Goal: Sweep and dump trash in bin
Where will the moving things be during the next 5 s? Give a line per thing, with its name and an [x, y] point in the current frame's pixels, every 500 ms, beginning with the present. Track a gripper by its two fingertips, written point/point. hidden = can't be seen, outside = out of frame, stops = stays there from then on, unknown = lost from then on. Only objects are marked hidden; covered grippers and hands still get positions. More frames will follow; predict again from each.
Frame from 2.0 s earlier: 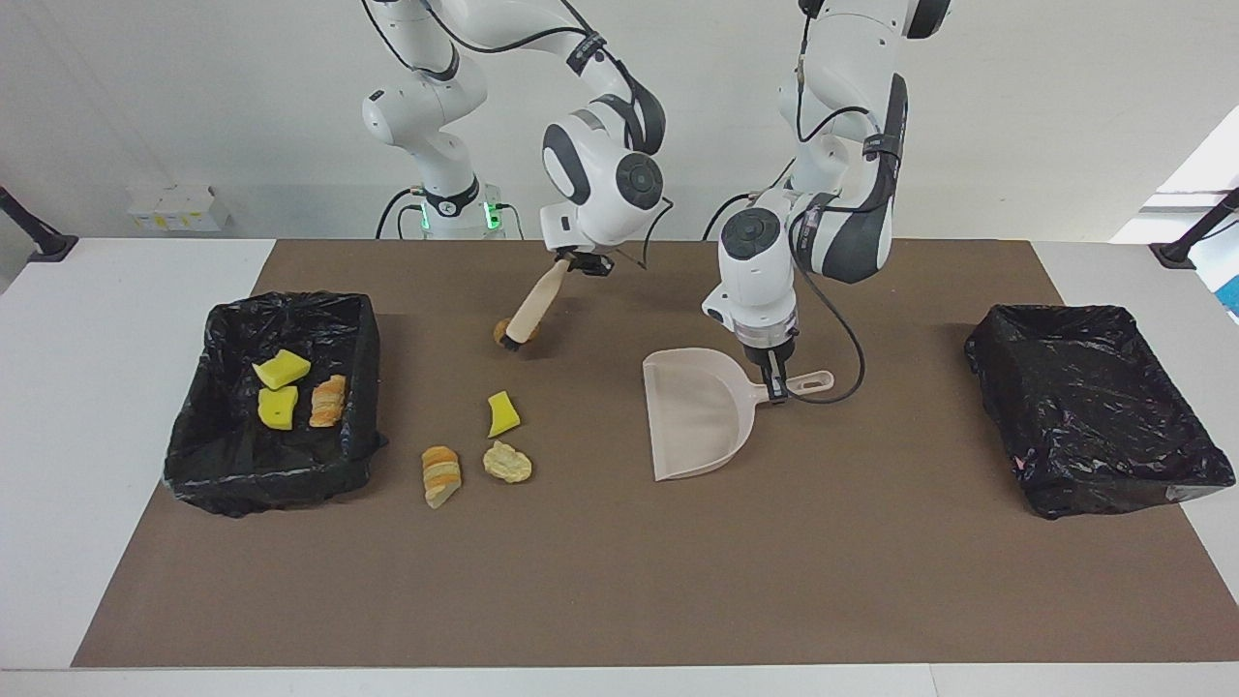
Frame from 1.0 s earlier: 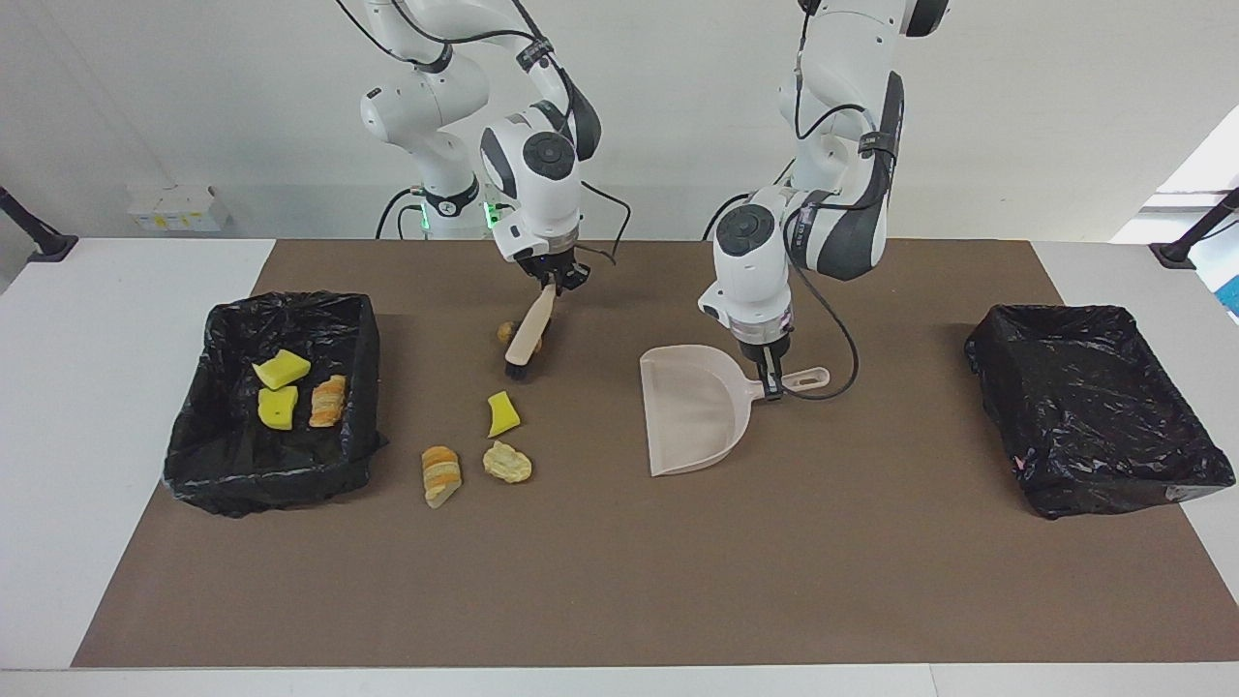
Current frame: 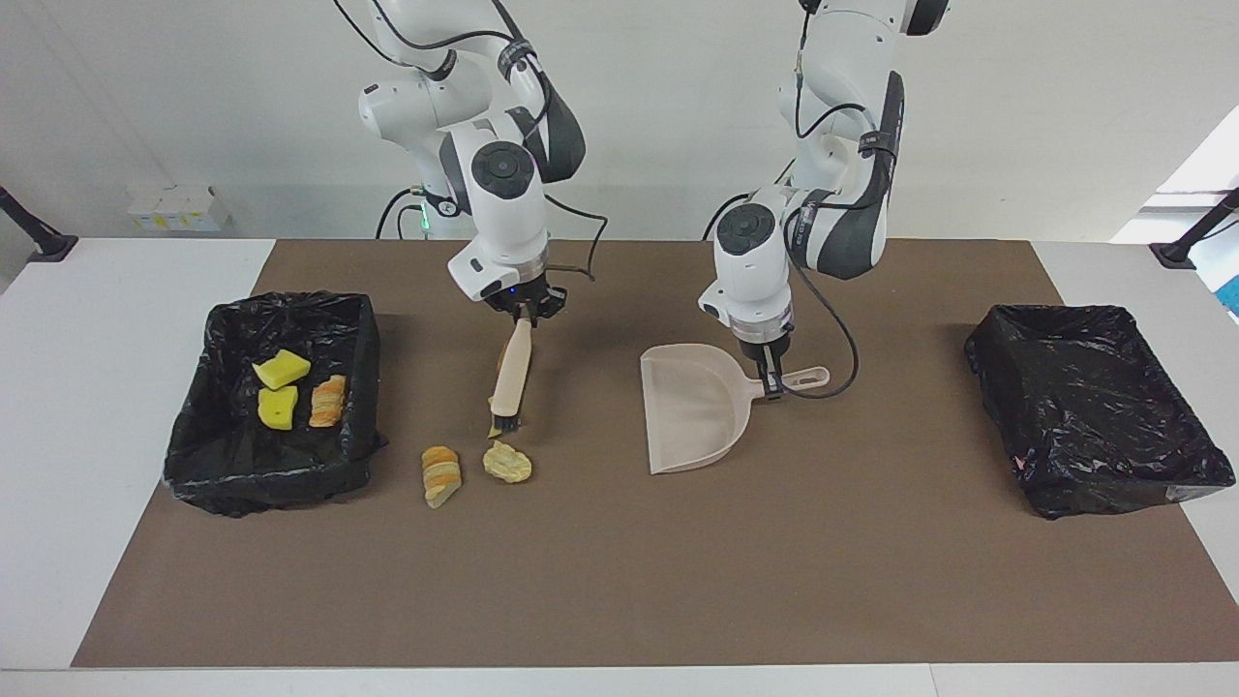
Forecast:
wooden-handled brush: [511, 374] [422, 417] [432, 436] [513, 423] [588, 403] [638, 383] [559, 367] [484, 346] [488, 338] [543, 355] [623, 367]
yellow sponge piece: [501, 412] [501, 412] [503, 411] [530, 404] [605, 387] [659, 371] [651, 378] [652, 369] [651, 356] [654, 352] [660, 351]
striped croissant: [441, 474] [441, 474] [462, 471] [534, 458] [614, 439] [673, 421] [681, 417] [677, 408] [674, 395] [677, 392] [687, 393]
pale bread piece: [507, 461] [507, 461] [518, 458] [569, 443] [642, 421] [705, 404] [716, 399] [715, 392] [713, 381] stops
golden-brown bread roll: [513, 356] [513, 356] [513, 356] [513, 356] [513, 356] [513, 356] [513, 356] [513, 356] [521, 358] [567, 371] [653, 394]
robot's left gripper: [771, 383]/[775, 398] [771, 383]/[775, 398] [771, 383]/[775, 398] [771, 383]/[775, 397] [770, 377]/[776, 391] [771, 374]/[778, 388] [771, 374]/[778, 388] [768, 367]/[774, 381] [766, 360]/[771, 373] stops
robot's right gripper: [523, 321]/[537, 323] [406, 364]/[422, 364] [407, 388]/[422, 387] [486, 378]/[500, 375] [586, 355]/[600, 352] [635, 334]/[648, 331] [542, 313]/[556, 312] [485, 295]/[498, 297] [489, 293]/[501, 295] [546, 317]/[559, 318] [624, 324]/[637, 324]

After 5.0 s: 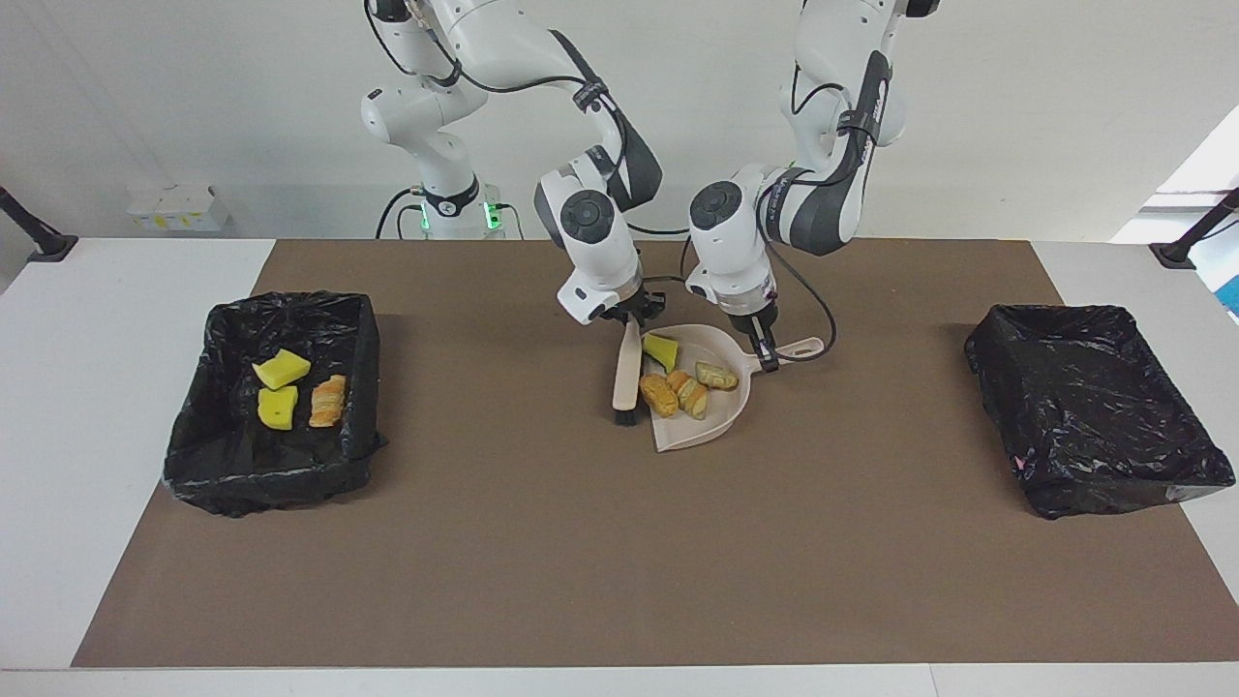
wooden-handled brush: [627, 368] [642, 363] [622, 346] [614, 315] [644, 297] [663, 296] [664, 296] [658, 289] stops
beige dustpan: [701, 381] [703, 381] [713, 390] [726, 391] [789, 370] [883, 352] [994, 350] [1109, 357] [1154, 375] [1174, 370] [1204, 350]
yellow sponge piece: [660, 350] [679, 350] [691, 357] [703, 357] [761, 335] [846, 316] [945, 315] [1059, 320] [1110, 341] [1109, 342] [1067, 347]
striped croissant: [687, 393] [701, 391] [716, 399] [730, 399] [795, 381] [892, 360] [1007, 356] [1125, 362] [1171, 382] [1165, 389] [1133, 415]
pale bread piece: [716, 376] [716, 369] [728, 376] [741, 376] [805, 355] [895, 332] [998, 325] [1116, 332] [1170, 352] [1166, 356] [1110, 378]
golden-brown bread roll: [658, 395] [670, 398] [680, 405] [691, 405] [754, 384] [855, 366] [974, 365] [1093, 370] [1127, 400] [1102, 420] [1084, 438]
robot's left gripper: [768, 358]/[772, 371] [769, 359]/[774, 372] [779, 365]/[784, 378] [795, 367]/[801, 380] [864, 347]/[871, 361] [961, 312]/[973, 326] [1066, 297]/[1084, 310] [1198, 310]/[1218, 322] outside outside outside
robot's right gripper: [628, 324]/[641, 324] [648, 320]/[661, 319] [616, 305]/[629, 304] [602, 266]/[615, 265] [635, 255]/[647, 254] [655, 257]/[667, 257] [644, 260]/[671, 259] [625, 253]/[674, 251] [549, 256]/[605, 246] [442, 274]/[504, 260] [329, 288]/[397, 281]

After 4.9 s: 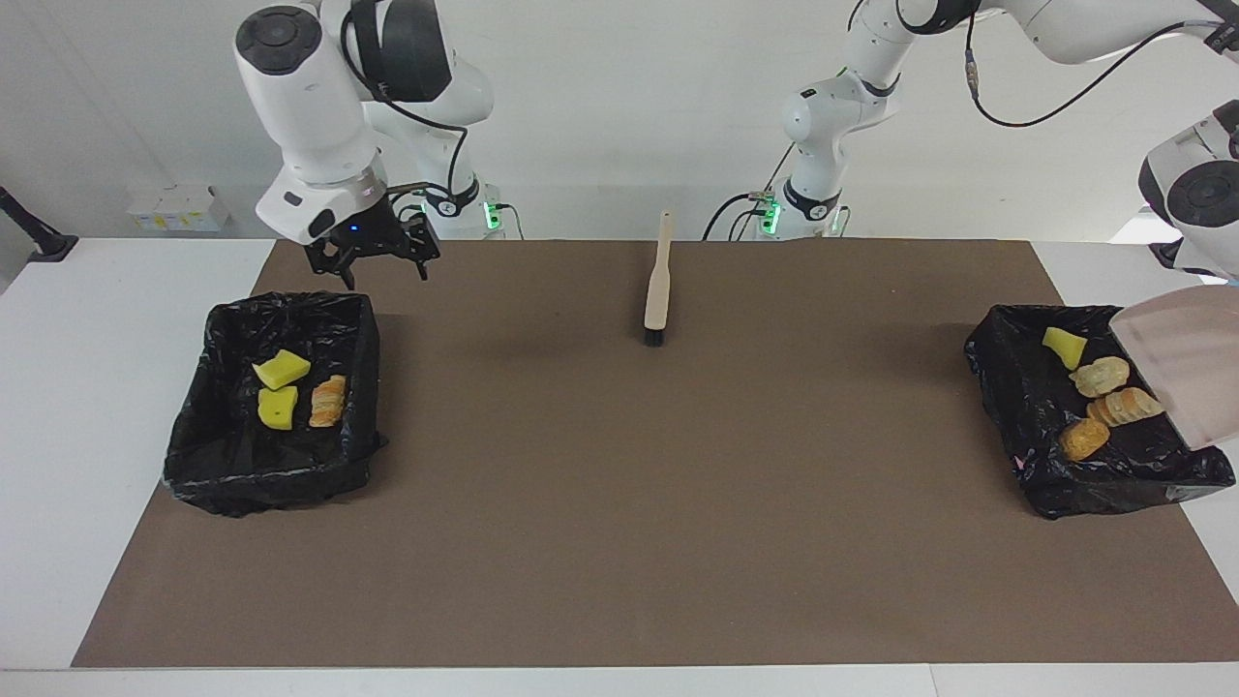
beige dustpan: [1196, 358] [1170, 346] [1062, 367] [940, 417] [821, 442] [735, 442] [683, 454] [670, 457] stops
striped croissant: [1127, 407] [1142, 428] stops
pale bread piece: [1100, 376] [1125, 381] stops
robot's left gripper: outside outside [1170, 298]/[1187, 314] [983, 349]/[1002, 360] [832, 368]/[851, 373] [726, 364]/[745, 364] [668, 386]/[686, 386] [648, 381]/[686, 381] [724, 361]/[783, 356] [855, 279]/[918, 282] [948, 209]/[1017, 216]
robot's right gripper: [355, 285]/[421, 276] [277, 287]/[345, 286] [261, 278]/[328, 277] [272, 273]/[340, 272] stops

